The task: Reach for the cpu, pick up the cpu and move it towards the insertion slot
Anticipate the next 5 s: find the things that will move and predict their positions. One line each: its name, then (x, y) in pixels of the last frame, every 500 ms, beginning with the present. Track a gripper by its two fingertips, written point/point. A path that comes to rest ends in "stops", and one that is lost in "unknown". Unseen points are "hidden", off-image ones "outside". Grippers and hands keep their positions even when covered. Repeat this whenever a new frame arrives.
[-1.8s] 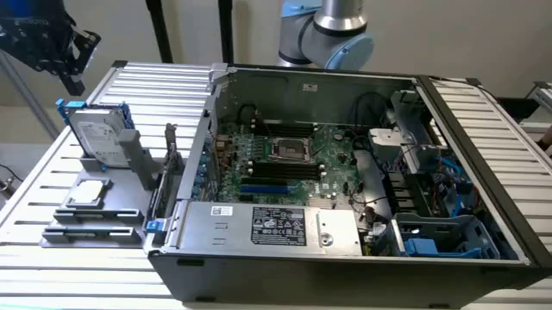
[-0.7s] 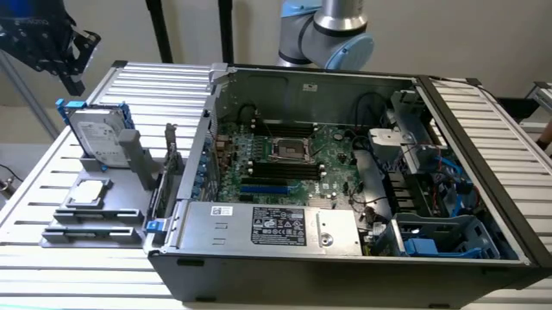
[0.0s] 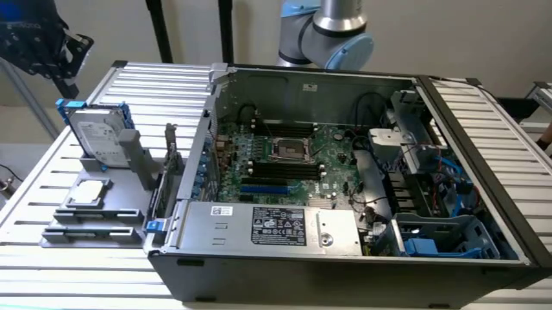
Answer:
gripper: (73, 93)/(73, 93) (61, 97)/(61, 97) (53, 103)/(53, 103) (47, 110)/(47, 110) (43, 117)/(43, 117) (43, 122)/(42, 122) (43, 122)/(43, 122) (51, 123)/(35, 122) (58, 122)/(27, 121) (61, 122)/(23, 120) (61, 122)/(23, 120)

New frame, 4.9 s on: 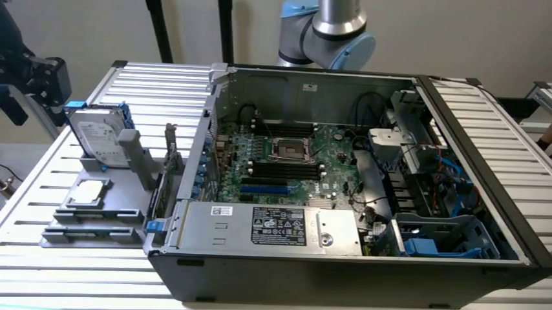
gripper: (61, 122)/(23, 120) (63, 124)/(25, 122) (66, 128)/(28, 127) (68, 132)/(31, 131) (71, 135)/(34, 135) (74, 139)/(38, 139) (76, 142)/(41, 143) (79, 146)/(44, 146) (80, 149)/(46, 150) (82, 153)/(48, 153) (84, 157)/(51, 157)

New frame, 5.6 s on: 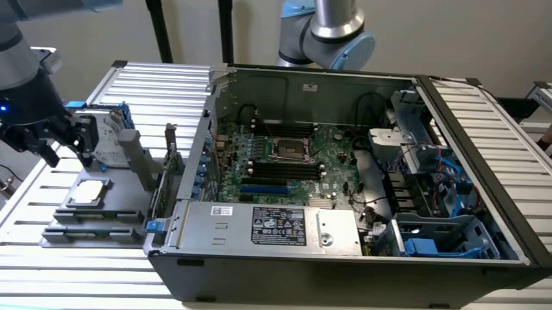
gripper: (86, 161)/(54, 161) (88, 164)/(56, 164) (89, 167)/(58, 167) (91, 170)/(60, 170) (93, 173)/(63, 173) (94, 176)/(64, 175) (97, 178)/(62, 177) (98, 181)/(64, 181) (99, 183)/(65, 183) stops

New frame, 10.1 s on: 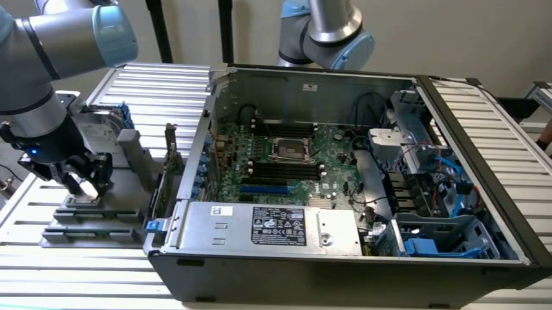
square silver CPU: (88, 191) (86, 189) (85, 187) (83, 185) (77, 177) (71, 169) (66, 161) (63, 153) (68, 145) (75, 137) (82, 128)
gripper: (99, 187)/(73, 186) (99, 187)/(73, 186) (97, 186)/(72, 185) (95, 182)/(68, 181) (90, 175)/(63, 174) (86, 168)/(58, 167) (83, 160)/(53, 158) (80, 152)/(50, 150) (81, 143)/(49, 141) (89, 135)/(57, 133) (101, 128)/(68, 126)

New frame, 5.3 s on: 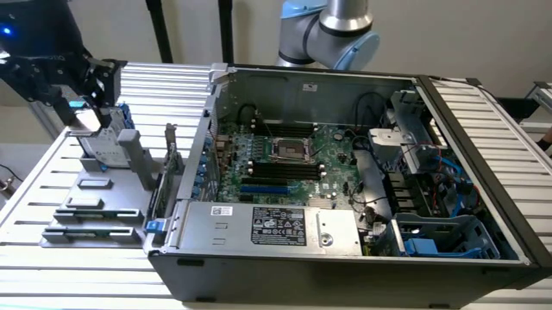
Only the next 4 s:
square silver CPU: (86, 123) (101, 120) (116, 116) (130, 113) (145, 109) (161, 108) (178, 107) (195, 107) (211, 107)
gripper: (109, 124)/(75, 122) (123, 119)/(89, 116) (138, 115)/(104, 112) (154, 112)/(120, 109) (170, 110)/(137, 108) (187, 109)/(154, 107) (203, 110)/(170, 107) (219, 110)/(187, 108) (235, 111)/(203, 109)

